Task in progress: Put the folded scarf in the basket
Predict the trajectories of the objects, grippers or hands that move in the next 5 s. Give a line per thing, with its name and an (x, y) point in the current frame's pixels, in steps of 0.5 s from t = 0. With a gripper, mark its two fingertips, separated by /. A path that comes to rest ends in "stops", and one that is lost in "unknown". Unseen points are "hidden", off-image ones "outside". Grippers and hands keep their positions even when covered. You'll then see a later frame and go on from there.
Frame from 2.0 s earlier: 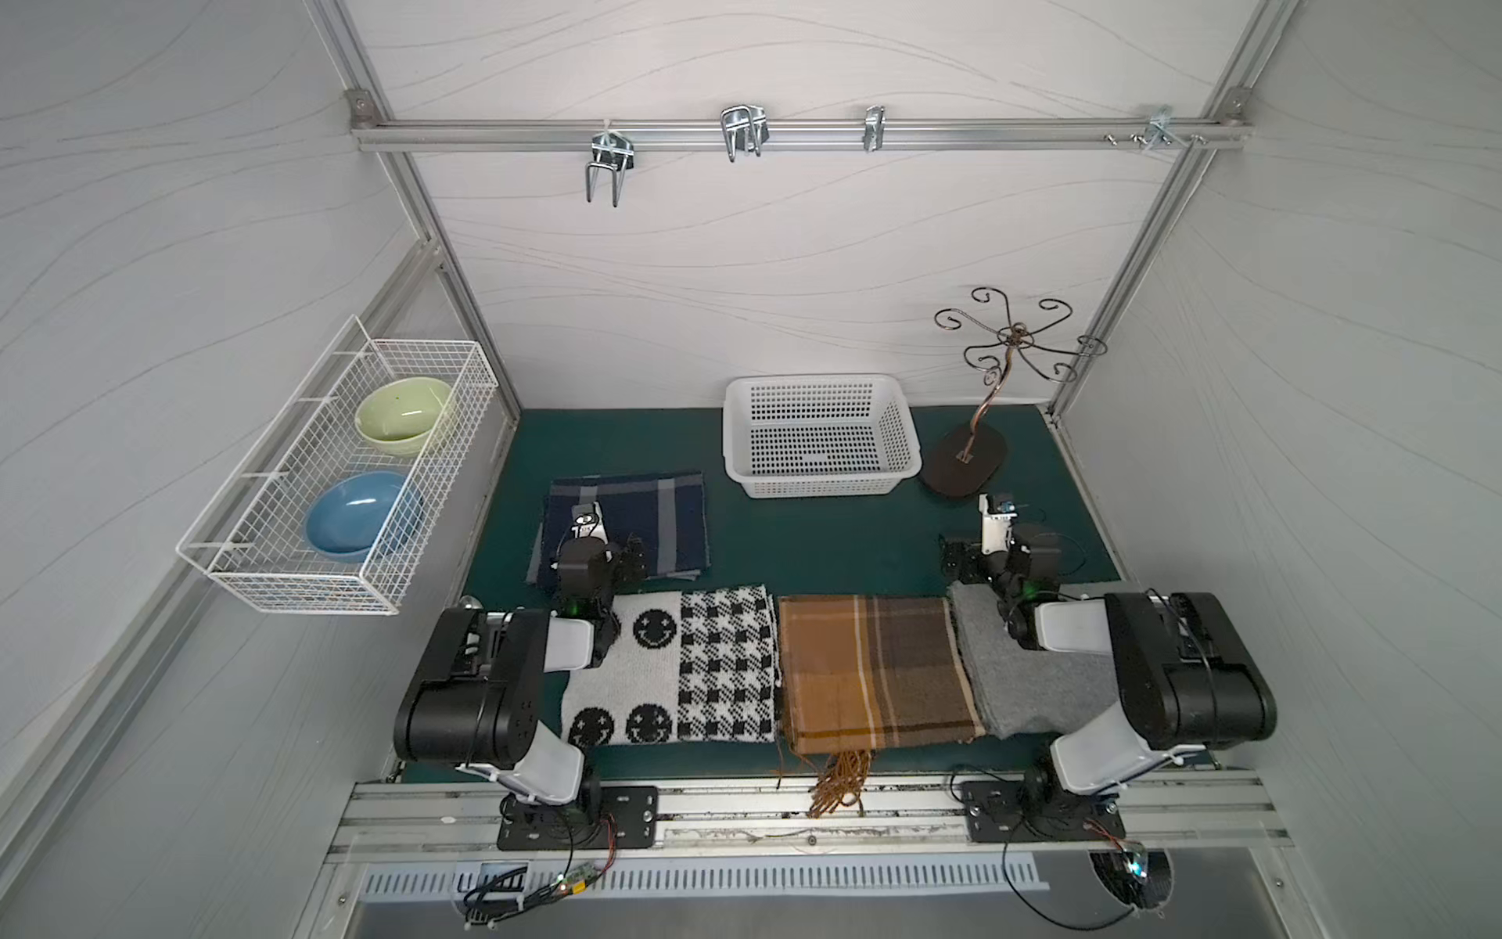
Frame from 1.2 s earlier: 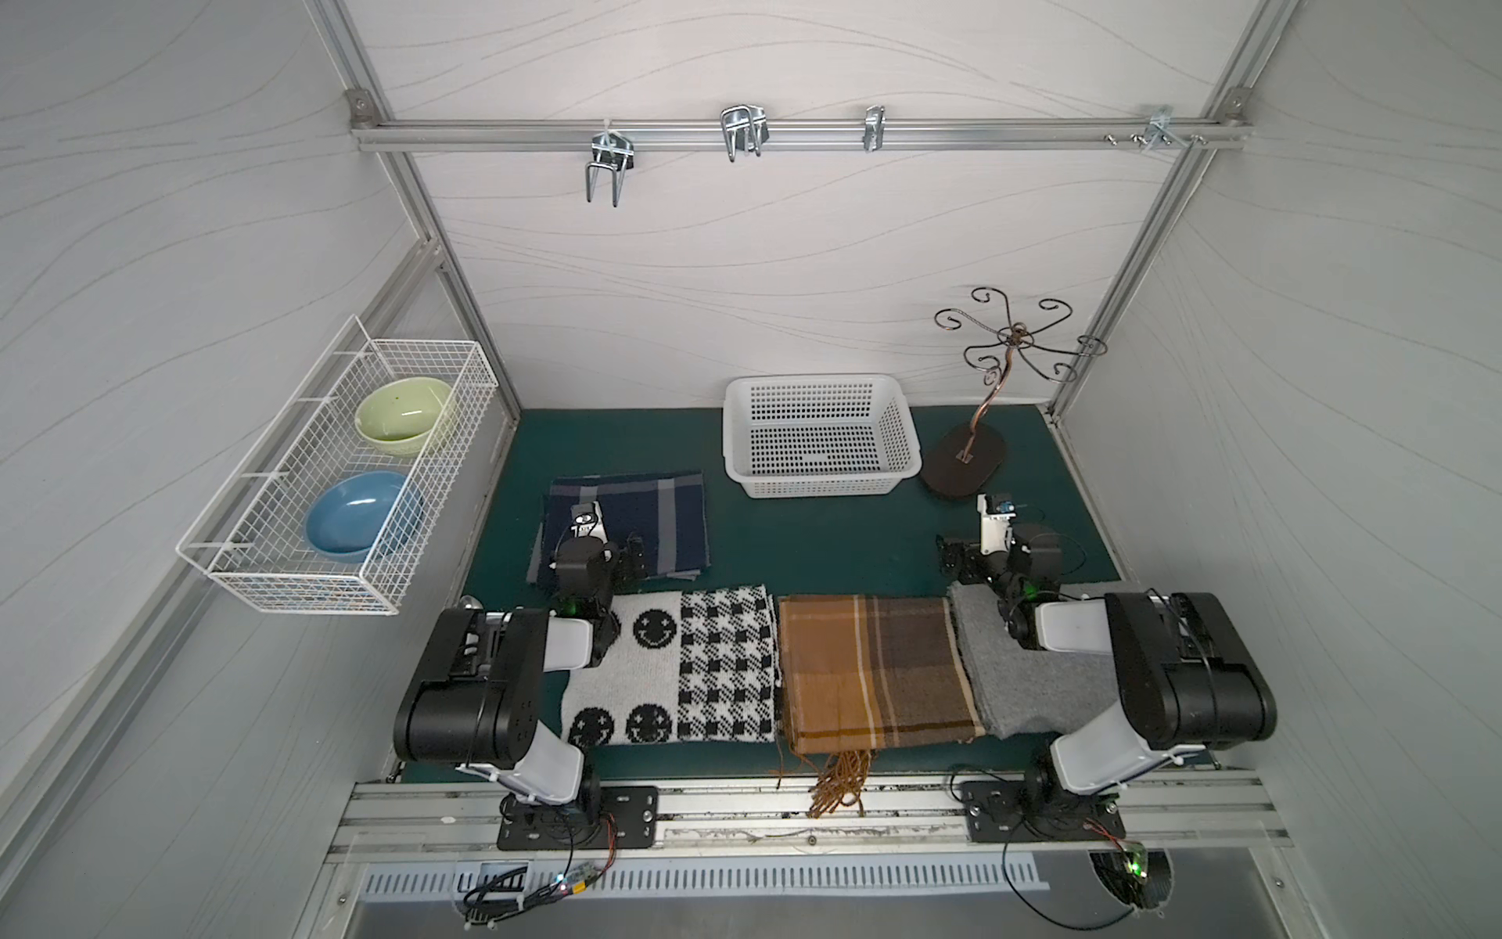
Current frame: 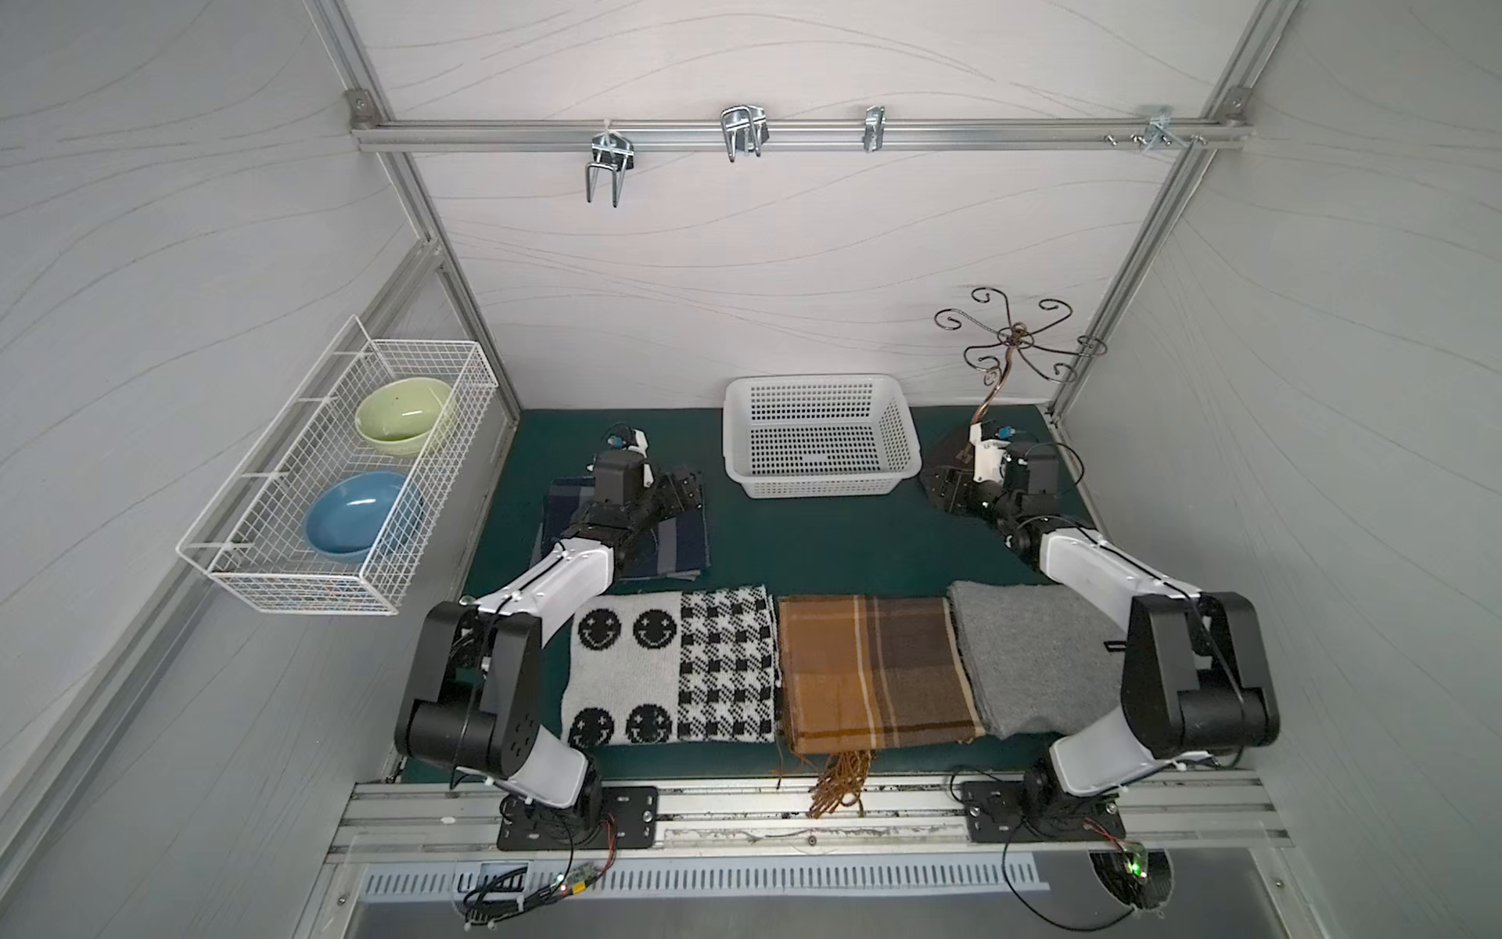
white plastic basket: (819, 434) (819, 434) (819, 434) (819, 434) (822, 455) (825, 477) (829, 498) stops
robot's left gripper: (654, 488)/(697, 474) (691, 477)/(728, 462) (713, 469)/(747, 457) (729, 474)/(750, 468) (731, 484)/(741, 481) (730, 523)/(740, 520) (728, 547)/(742, 543) (719, 561)/(748, 554) (688, 561)/(740, 550) (690, 615)/(741, 607) (718, 627)/(766, 622)
robot's right gripper: (923, 474)/(957, 479) (908, 476)/(932, 482) (902, 458)/(924, 465) (899, 460)/(913, 463) (905, 477)/(916, 480) (916, 502)/(929, 505) (920, 520)/(937, 525) (932, 519)/(959, 528) (948, 579)/(973, 591) (936, 648)/(970, 661) (927, 656)/(961, 669)

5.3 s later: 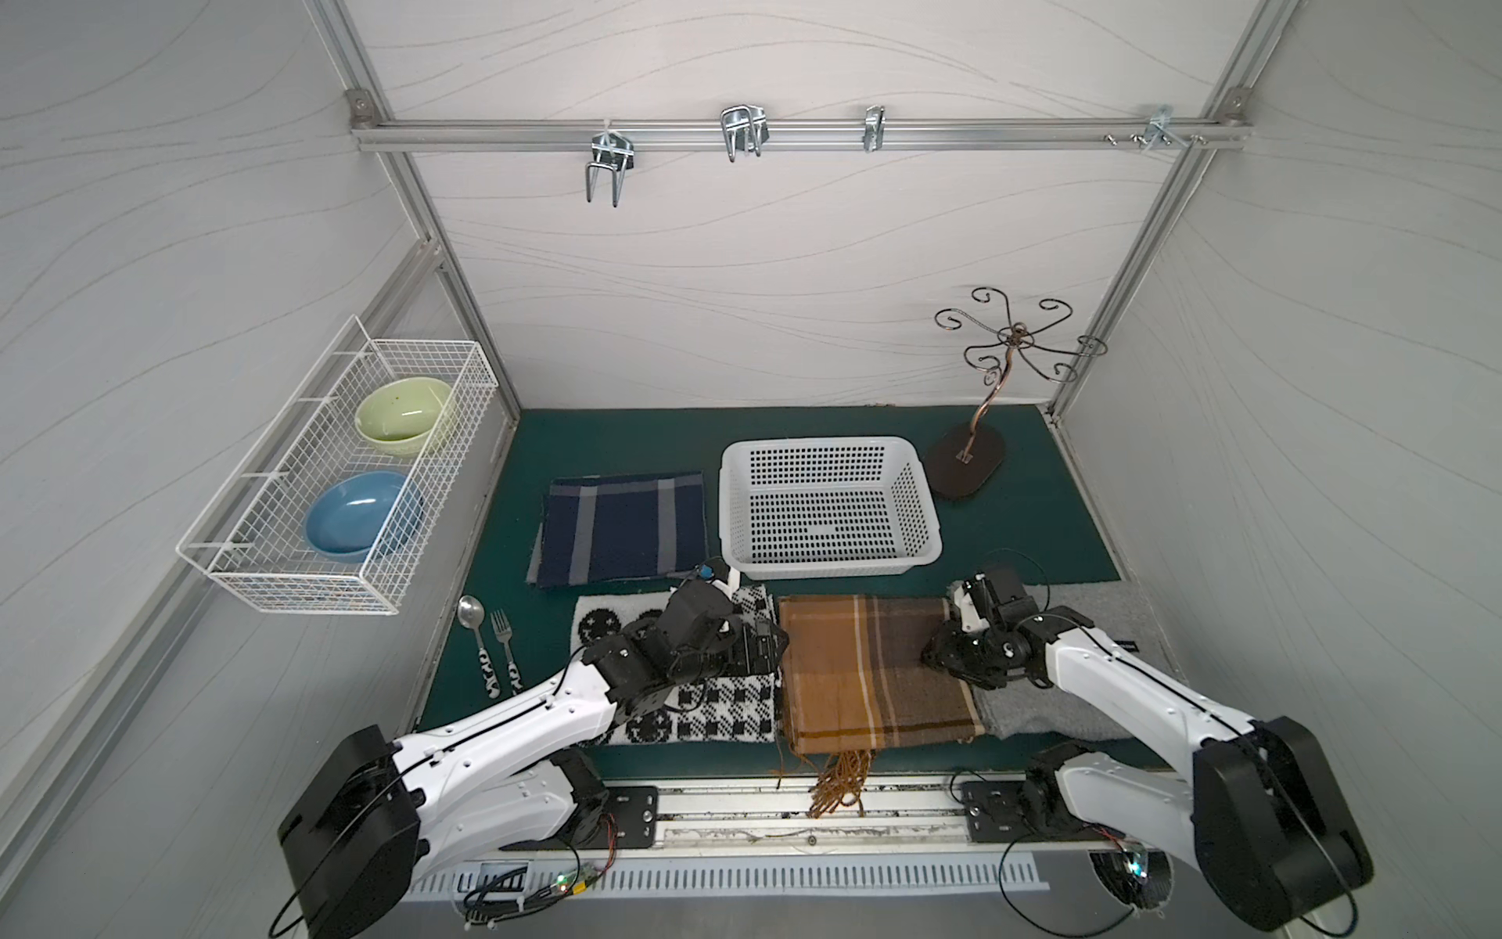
robot's left gripper: (738, 642)/(787, 638) (755, 658)/(805, 652) (778, 659)/(829, 654) (720, 660)/(771, 650) (729, 645)/(784, 639) (765, 665)/(821, 663) (790, 656)/(835, 652) (812, 659)/(841, 657) (795, 660)/(824, 657) (815, 663)/(825, 662) (817, 671)/(822, 671)
robot's right gripper: (921, 659)/(950, 670) (929, 661)/(933, 662) (936, 655)/(939, 657) (933, 655)/(936, 657) (932, 654)/(935, 656) (930, 654)/(932, 655) (919, 663)/(932, 668) (917, 659)/(947, 667) (920, 660)/(954, 669) (920, 665)/(929, 667) (920, 653)/(923, 653)

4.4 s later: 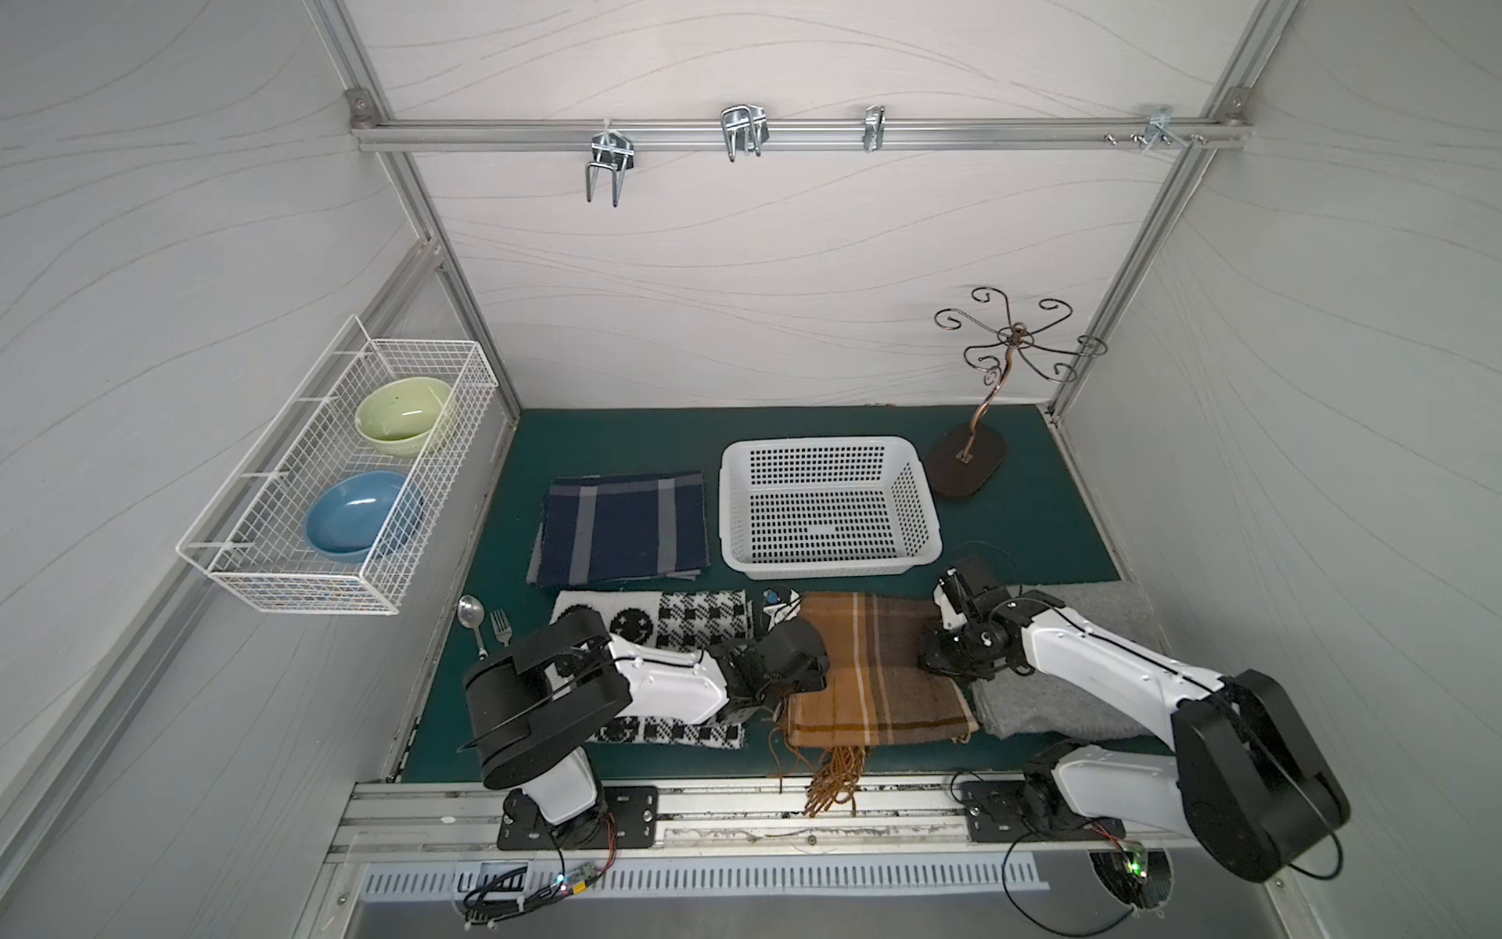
brown plaid scarf: (873, 669) (876, 677) (879, 678) (876, 625) (859, 545) (835, 465) (833, 444) (829, 507) (827, 514) stops
robot's left gripper: (811, 661)/(827, 660) (817, 669)/(822, 669) (819, 667)/(823, 667) (837, 620)/(842, 621) (817, 488)/(822, 488) (801, 444)/(805, 443) (810, 419)/(814, 418) (791, 502)/(795, 501) (782, 517)/(789, 516) (770, 524)/(790, 521) (762, 522)/(790, 518)
robot's right gripper: (920, 664)/(934, 667) (920, 654)/(924, 655) (923, 654)/(926, 655) (923, 605)/(927, 605) (898, 478)/(901, 479) (867, 440)/(870, 441) (857, 423)/(861, 424) (859, 499)/(863, 499) (866, 503)/(869, 503) (868, 515)/(879, 515) (879, 513)/(900, 510)

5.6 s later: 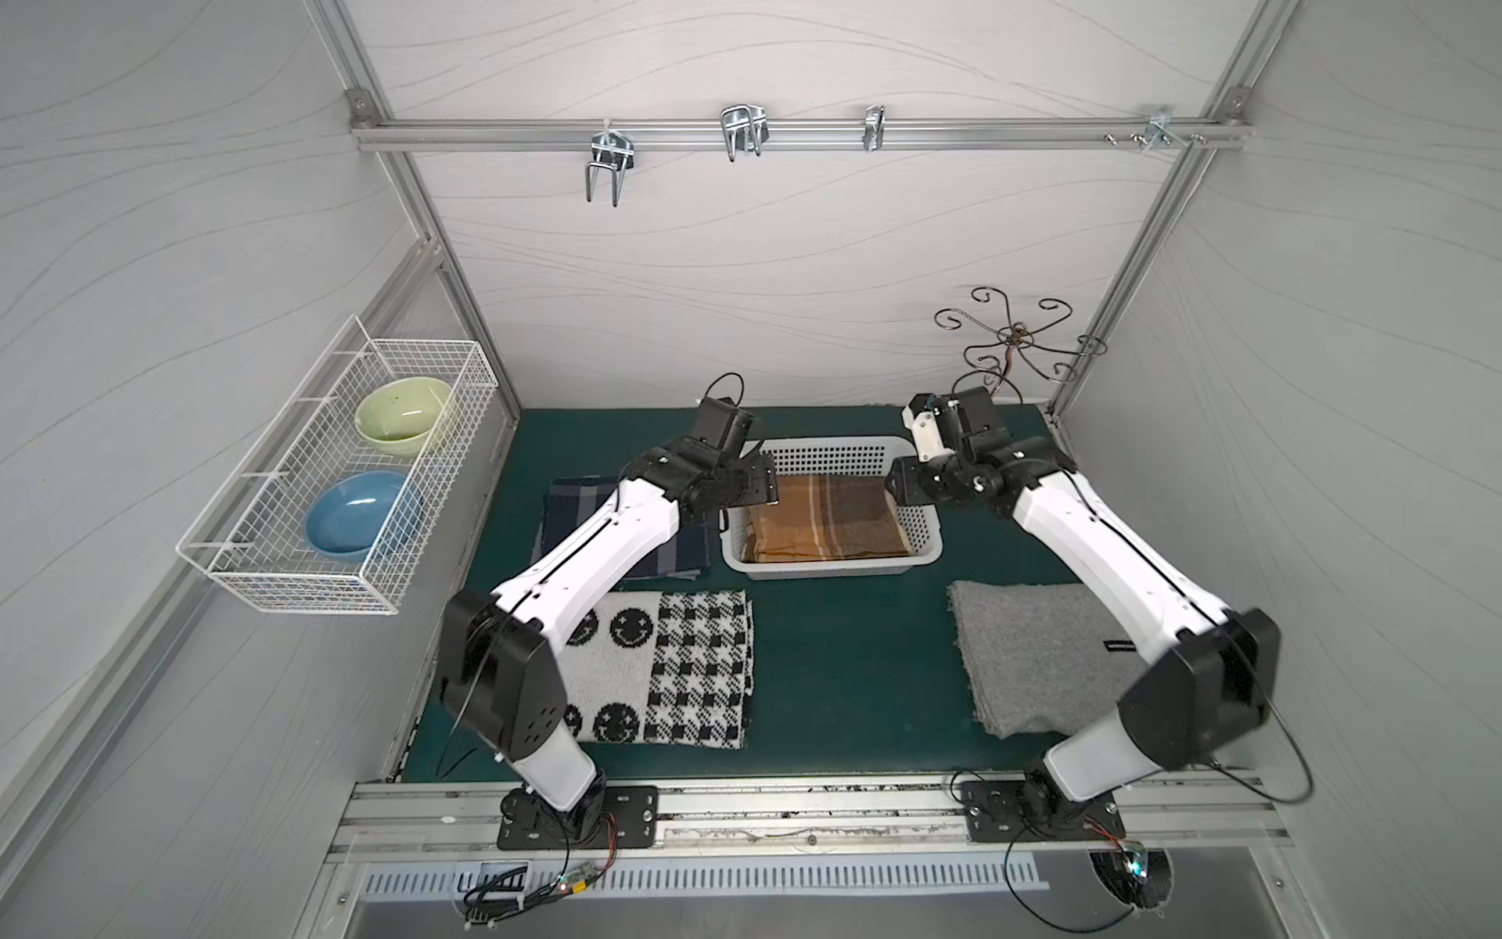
black and white patterned scarf: (645, 669) (645, 669) (645, 669) (645, 669) (645, 669) (645, 669) (685, 668) (744, 664) (778, 666) (791, 667) (791, 667)
robot's left gripper: (733, 485)/(775, 480) (667, 588)/(710, 581) (653, 626)/(695, 618) (653, 625)/(695, 616) (663, 636)/(698, 628) (662, 636)/(699, 627) (663, 637)/(700, 628) (664, 649)/(700, 638) (670, 653)/(713, 643) (693, 641)/(734, 633) (716, 640)/(745, 634)
robot's right gripper: (884, 486)/(910, 483) (810, 656)/(839, 649) (746, 663)/(777, 662) (718, 665)/(746, 665) (748, 674)/(781, 671) (733, 669)/(766, 666) (720, 666)/(731, 666) (823, 666)/(826, 666) (868, 676)/(871, 677) stops

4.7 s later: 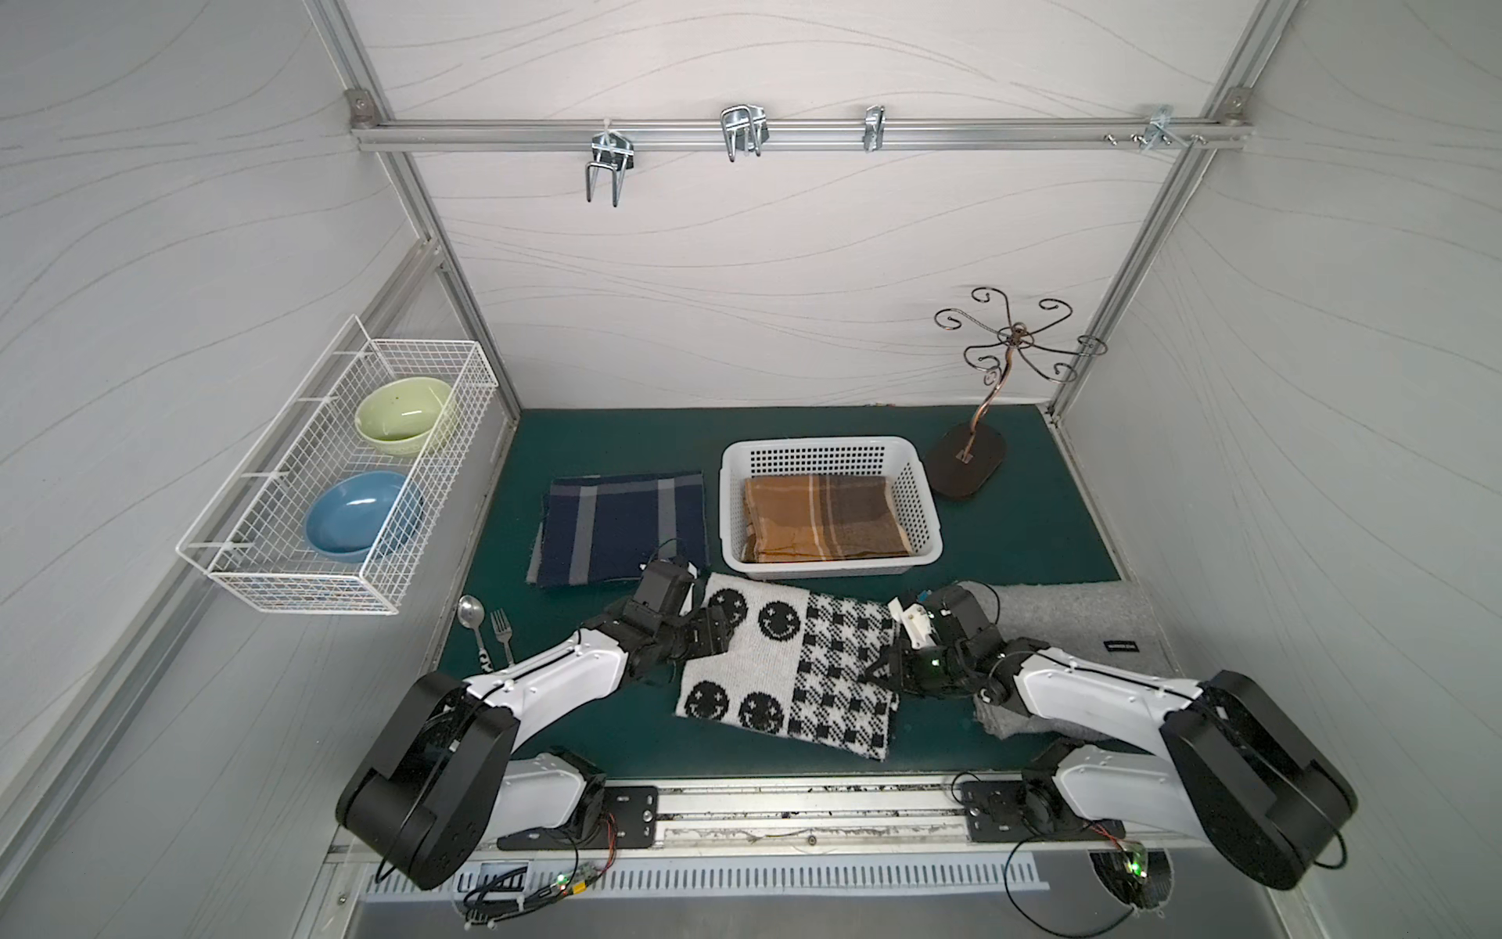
black and white patterned scarf: (791, 667) (791, 667) (798, 678) (809, 648) (829, 529) (835, 499) stops
robot's left gripper: (698, 640)/(734, 633) (742, 642)/(749, 641) (734, 663)/(738, 662) (743, 628)/(748, 628) (776, 492)/(781, 491) (784, 477)/(789, 476) (779, 489)/(784, 489) (767, 500)/(776, 499) (741, 501)/(771, 499) (754, 473)/(783, 469) (749, 517)/(775, 513)
robot's right gripper: (867, 678)/(871, 679) (861, 678)/(865, 679) (872, 681)/(876, 682) (883, 641)/(886, 641) (895, 496)/(898, 497) (883, 462)/(886, 464) (882, 485)/(885, 486) (881, 495)/(885, 496) (890, 488)/(913, 489) (867, 479)/(880, 479) (893, 499)/(910, 499)

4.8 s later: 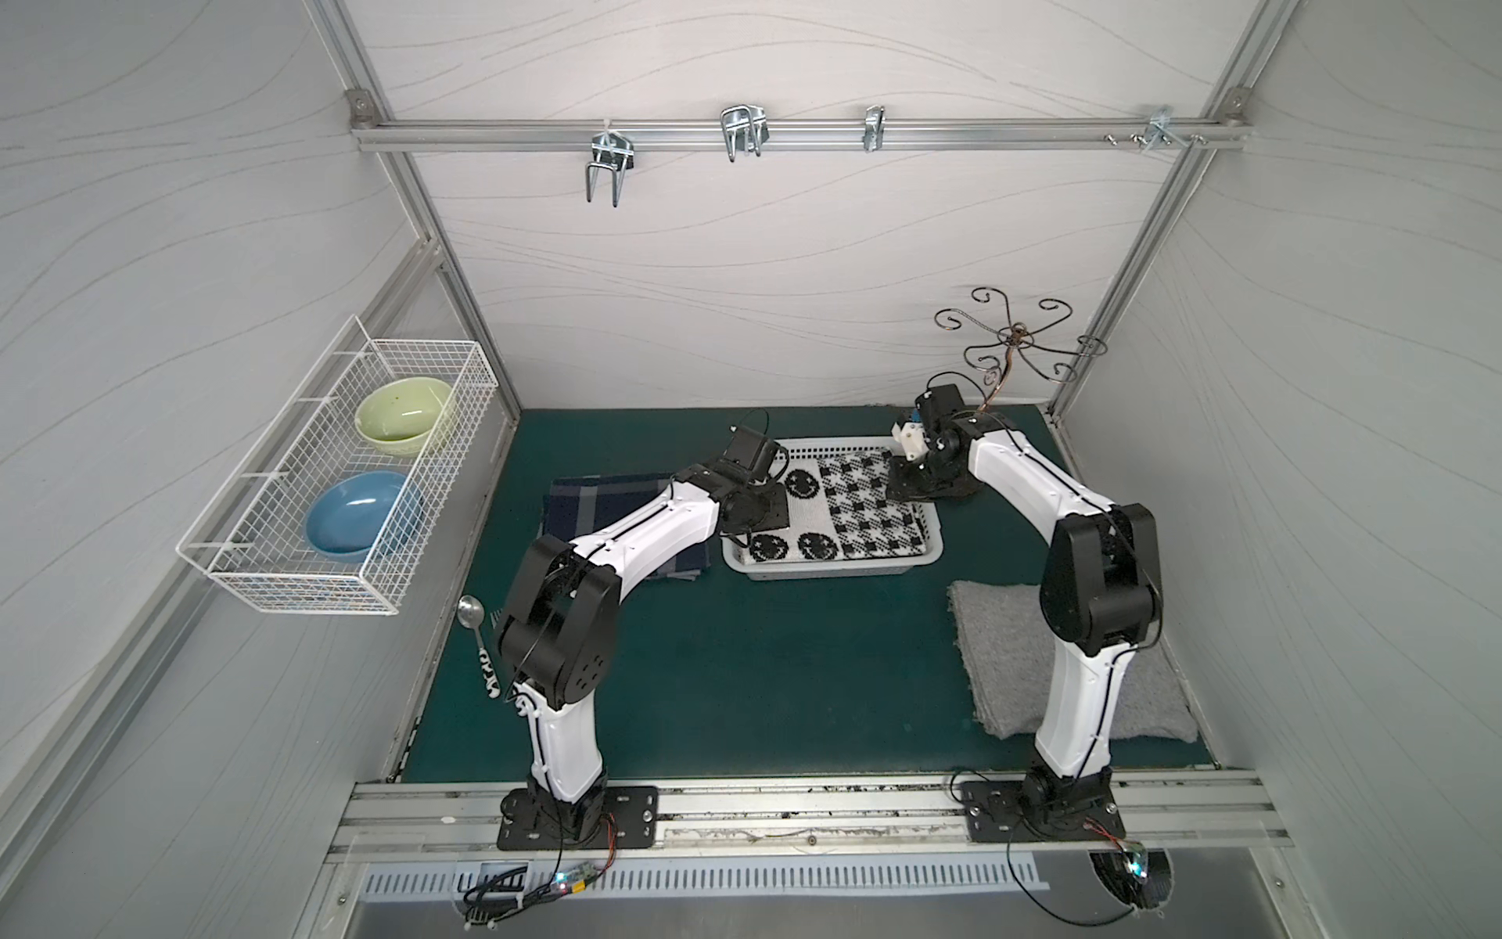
grey scarf: (1070, 660) (1070, 660) (1070, 660) (1070, 660) (1045, 660) (975, 662) (900, 666) (875, 667) (875, 667) (879, 670) (824, 670)
robot's left gripper: (759, 515)/(786, 511) (745, 506)/(776, 503) (727, 609)/(756, 607) (723, 629)/(751, 627) (718, 639)/(745, 637) (715, 656)/(744, 652) (705, 668)/(735, 661) (733, 668)/(766, 659) (763, 653)/(798, 643) (812, 663)/(814, 662) (730, 666)/(742, 662)
robot's right gripper: (885, 494)/(897, 495) (939, 547)/(966, 550) (965, 646)/(1000, 654) (975, 657)/(993, 660) (955, 663)/(957, 663) (875, 668)/(876, 668) (780, 677)/(784, 676) (831, 648)/(848, 647) (890, 651)/(906, 652) stops

